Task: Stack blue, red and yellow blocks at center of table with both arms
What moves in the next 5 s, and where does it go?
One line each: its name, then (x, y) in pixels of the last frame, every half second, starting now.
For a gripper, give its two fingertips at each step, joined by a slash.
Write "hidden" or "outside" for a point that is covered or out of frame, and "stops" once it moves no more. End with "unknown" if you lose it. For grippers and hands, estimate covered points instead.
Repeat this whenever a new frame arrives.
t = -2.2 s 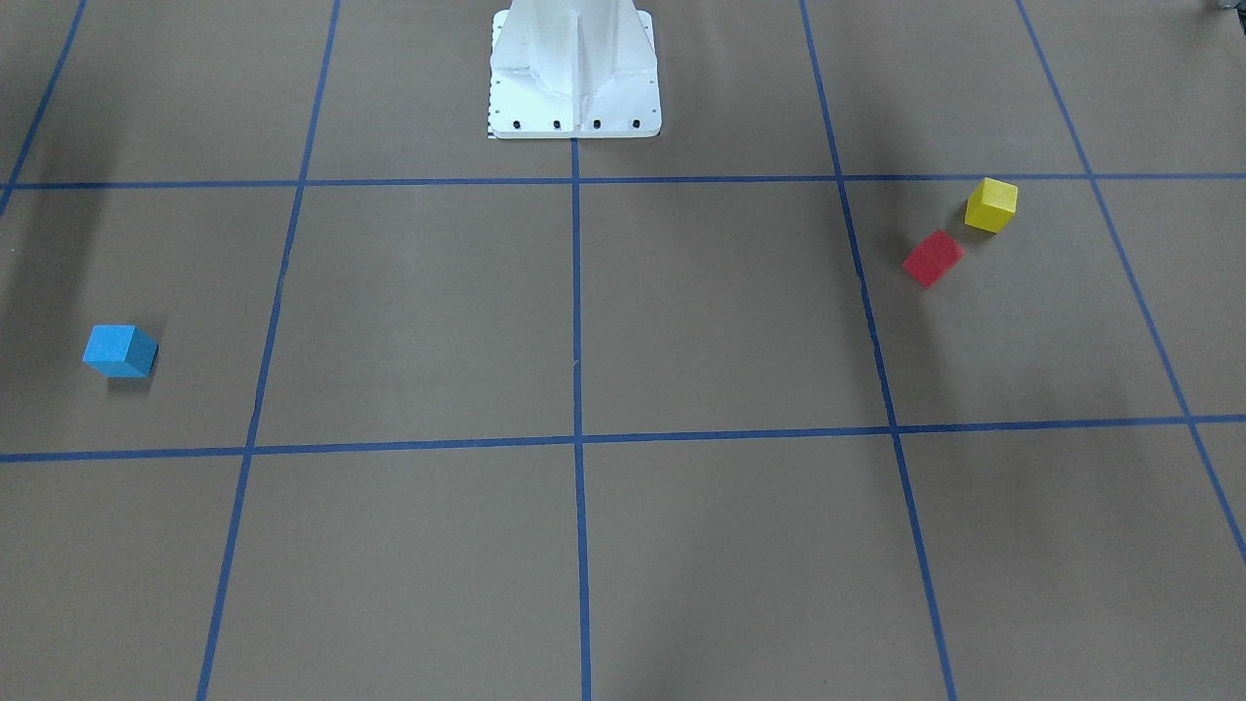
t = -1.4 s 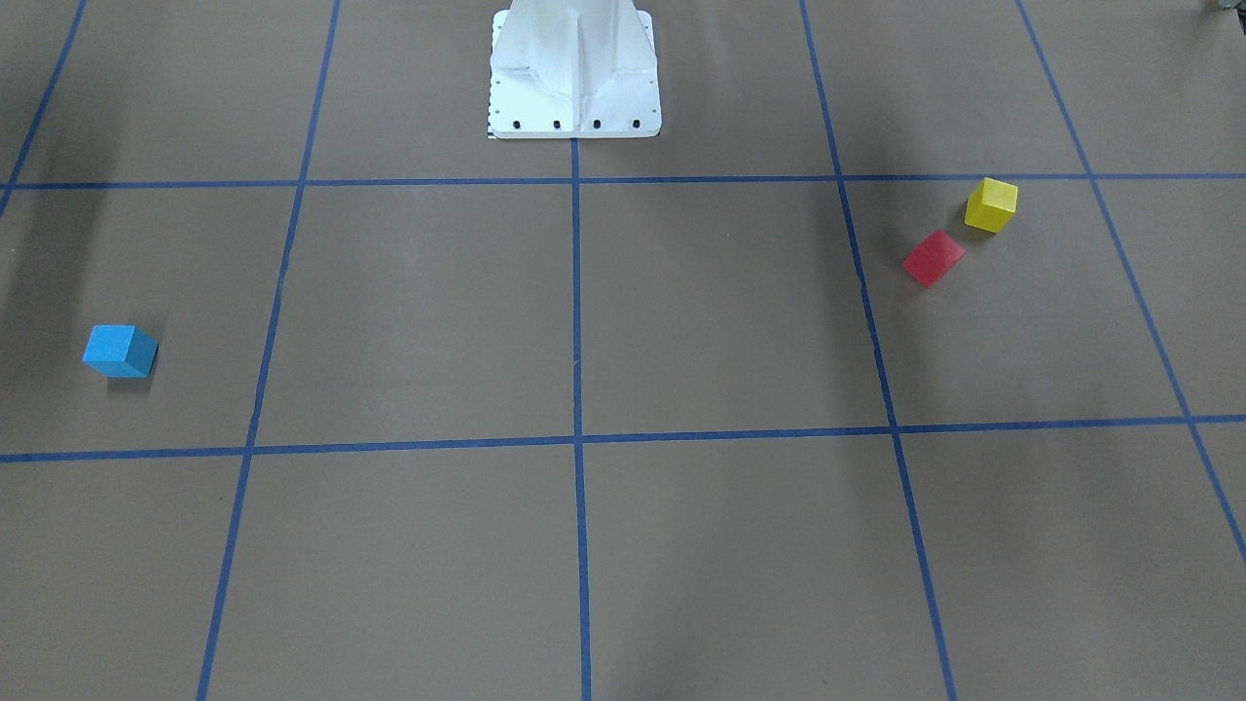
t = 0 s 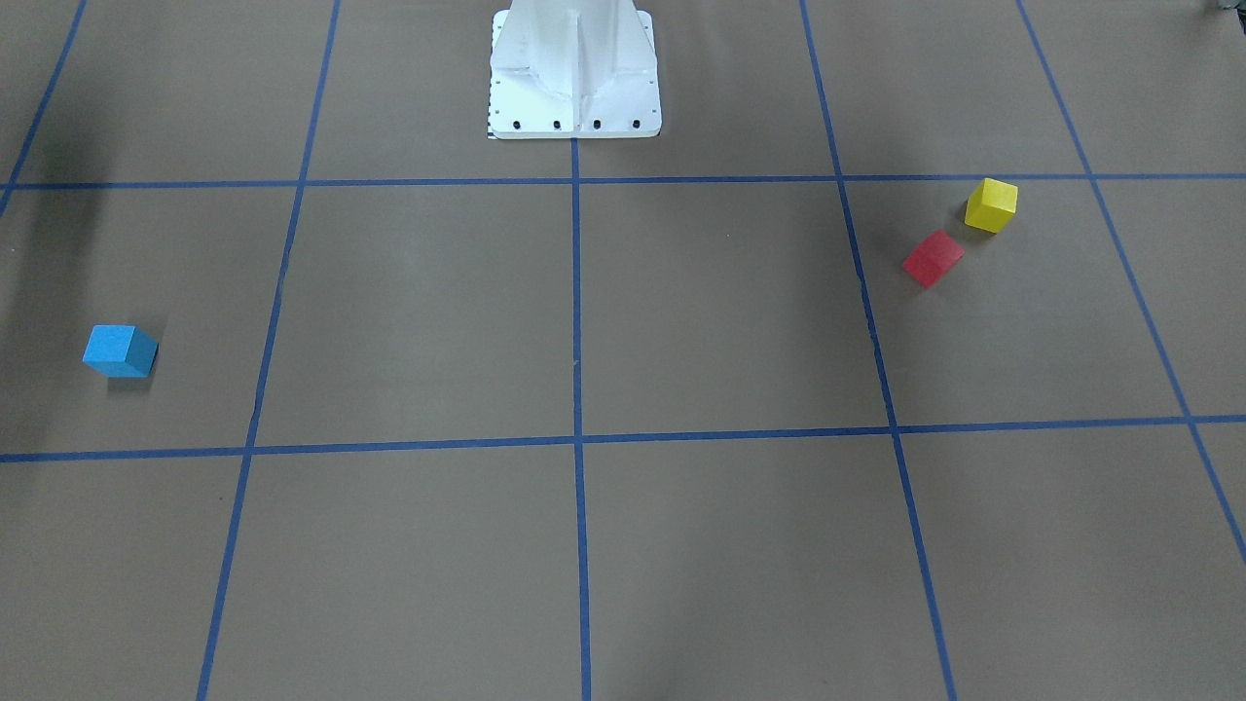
blue block: (121, 350) (121, 350) (121, 350) (121, 350) (121, 357) (204, 375) (309, 392) (409, 376) (510, 361) (581, 353) (582, 360)
robot's right gripper: outside (49, 308)/outside (113, 347)/(34, 359) (140, 348)/(63, 362) (151, 352)/(96, 362) (198, 379)/(154, 392) (346, 387)/(305, 405) (491, 370)/(448, 380) (591, 354)/(550, 358) (606, 357)/(567, 362) (613, 368)/(551, 376)

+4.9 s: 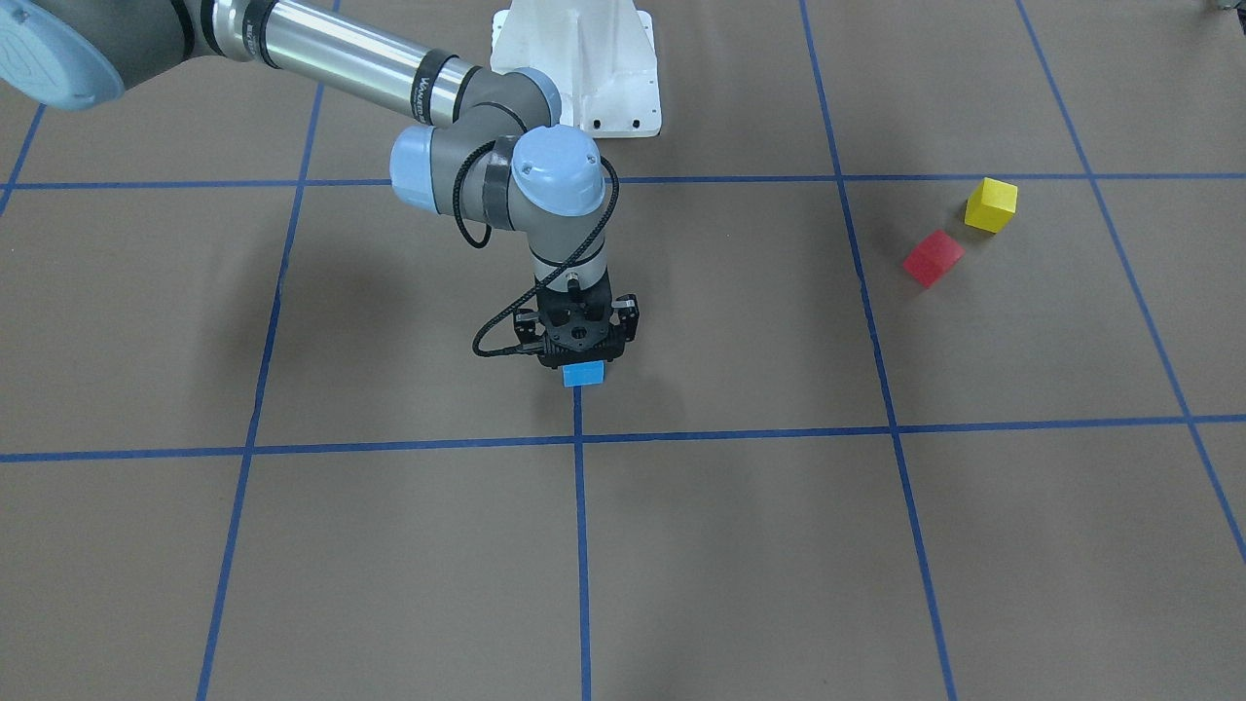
red block: (933, 259) (933, 259) (933, 259) (933, 259) (933, 259) (933, 259) (931, 263) (929, 273) (926, 284) (855, 294) (734, 303)
robot's left gripper: outside outside outside/(1186, 250) (1087, 296)/(1023, 252) (988, 295)/(936, 250) (962, 280)/(915, 235) (954, 275)/(912, 234) (935, 272)/(909, 246) (946, 285)/(917, 259) (898, 321)/(860, 299) (766, 310)/(721, 300)
robot's right gripper: (610, 366)/(559, 372) (538, 404)/(454, 419) (245, 453)/(144, 486) outside outside outside outside outside outside outside outside

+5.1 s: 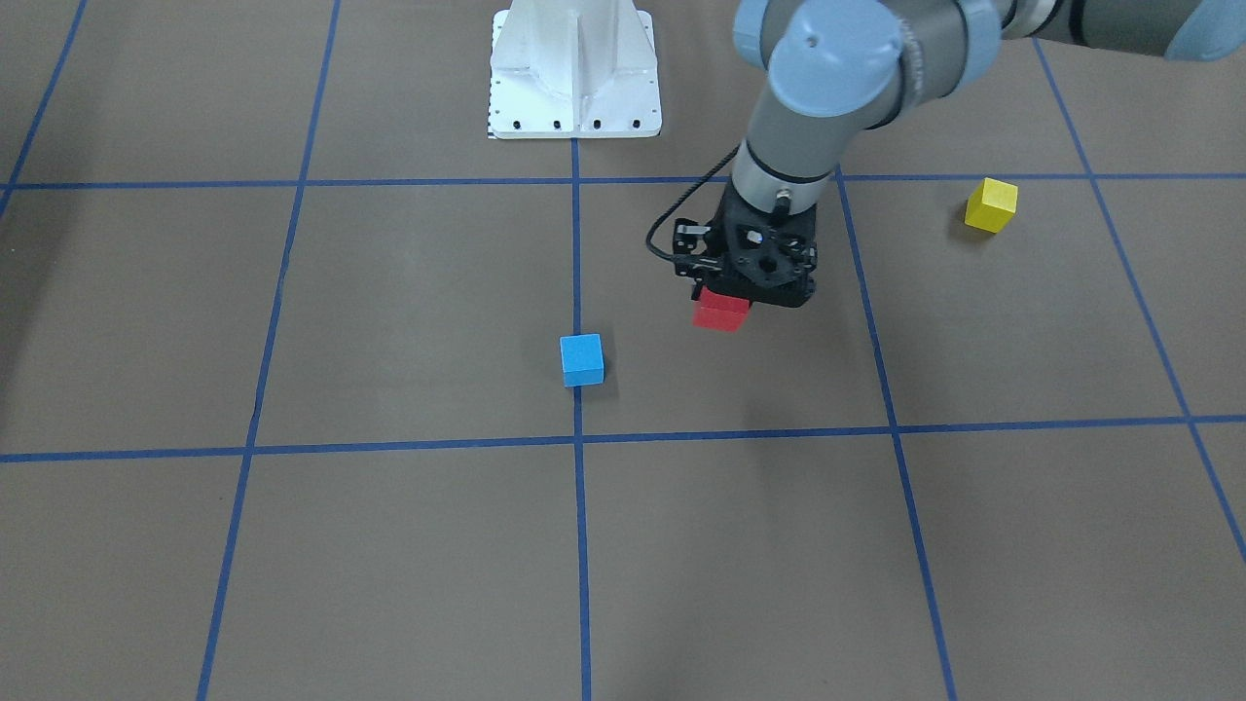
red block: (722, 304) (608, 311) (591, 321) (587, 332) (583, 342) stops
robot's left gripper: (750, 308)/(705, 300) (624, 310)/(579, 308) (603, 331)/(559, 331) (604, 354)/(561, 354) (605, 351)/(563, 352) (600, 344)/(558, 346) (599, 344)/(557, 346) (599, 344)/(558, 346) (604, 348)/(560, 349) (616, 339)/(543, 340) (688, 308)/(612, 298)

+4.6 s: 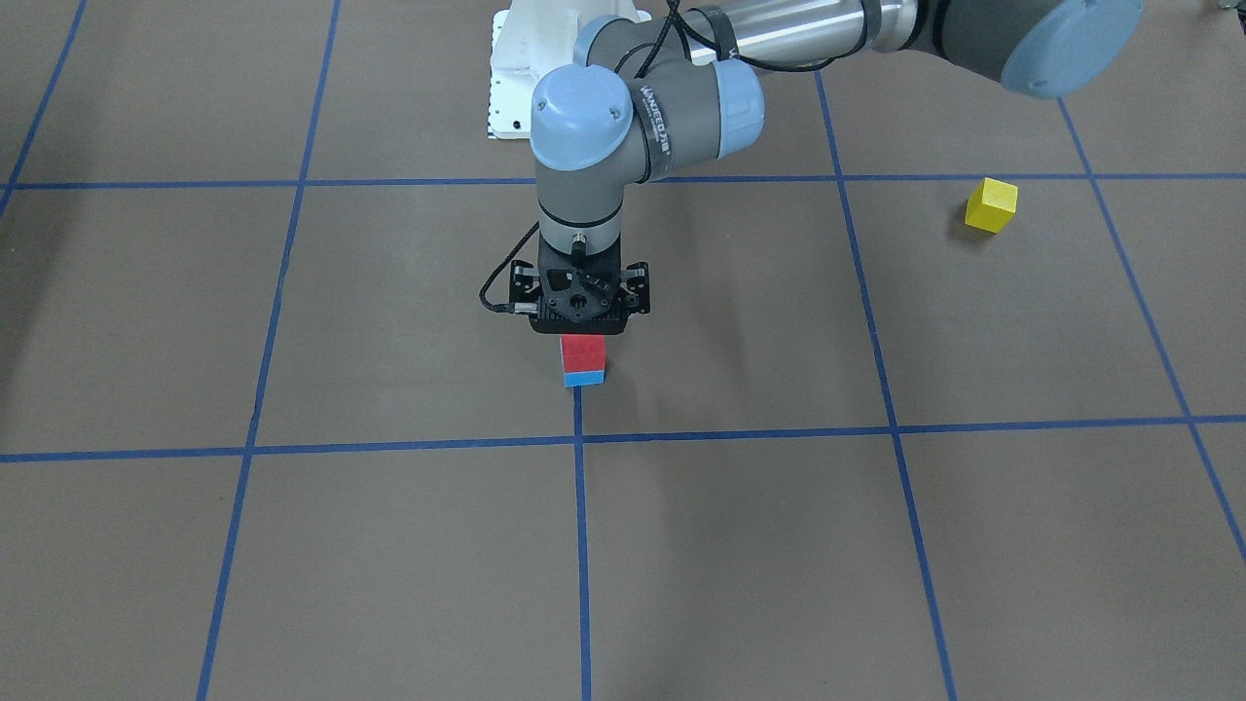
yellow block: (991, 204) (991, 204) (991, 204) (991, 204) (991, 204) (991, 204) (991, 204) (989, 204) (979, 207) (925, 222) (841, 239)
robot's left gripper: (618, 333)/(544, 332) (736, 301)/(659, 288) (970, 290)/(890, 268) (1085, 265)/(1011, 245) (1096, 228)/(1030, 210) (1040, 218)/(979, 205) (1026, 214)/(966, 200) (1015, 214)/(956, 199) (997, 216)/(962, 207) (967, 214)/(934, 202) (857, 254)/(820, 243)

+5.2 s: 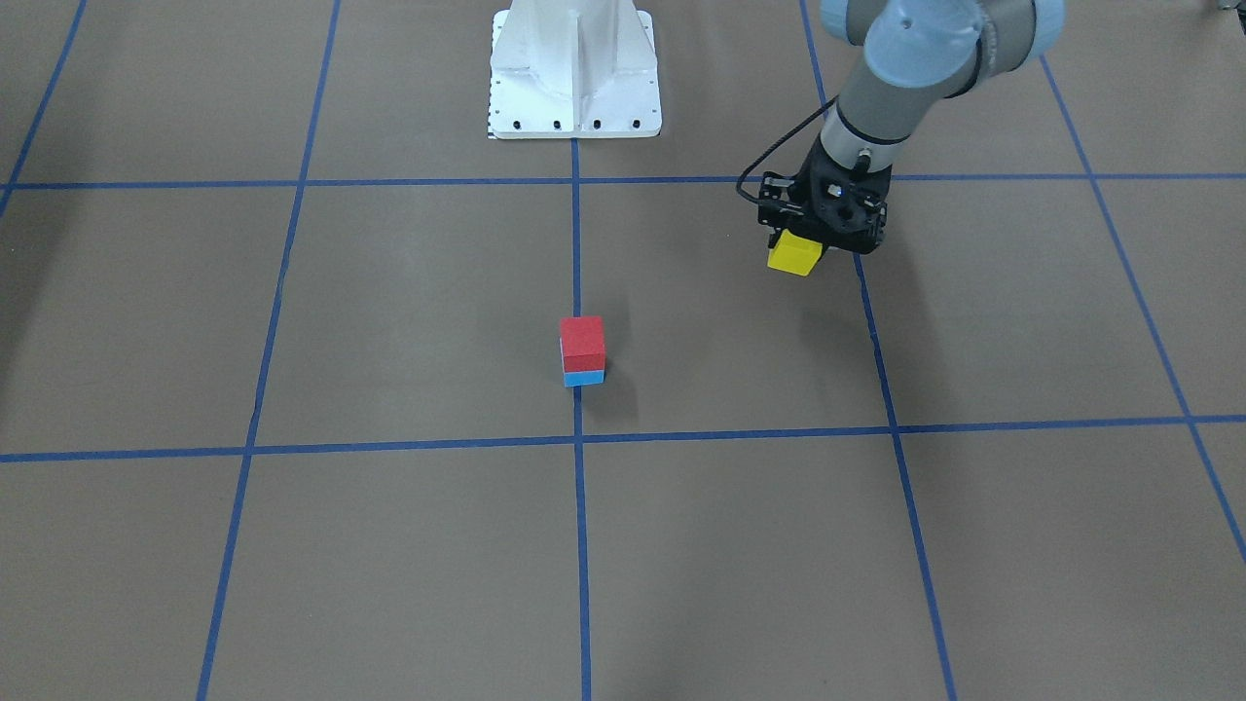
yellow block: (796, 247) (689, 276) (586, 304) hidden hidden hidden hidden hidden (582, 327) stops
robot's left gripper: (815, 259)/(776, 248) (677, 294)/(634, 287) (608, 314)/(564, 311) (600, 327)/(556, 327) (604, 332)/(561, 333) (607, 334)/(564, 335) (605, 333)/(562, 334) (605, 334)/(561, 336) (612, 333)/(554, 334) (618, 319)/(539, 317) (733, 308)/(650, 294)

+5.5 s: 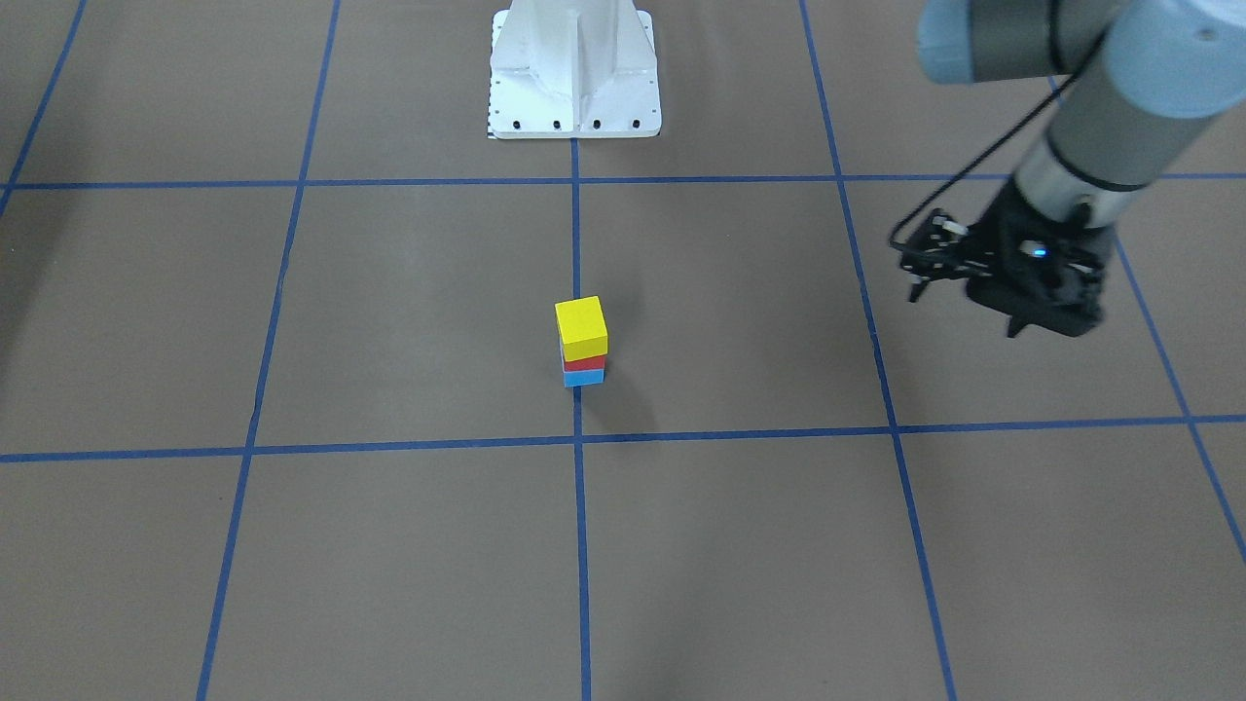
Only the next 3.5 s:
robot's left gripper: (1006, 330)/(917, 298) outside/(1239, 298) outside outside outside outside outside outside

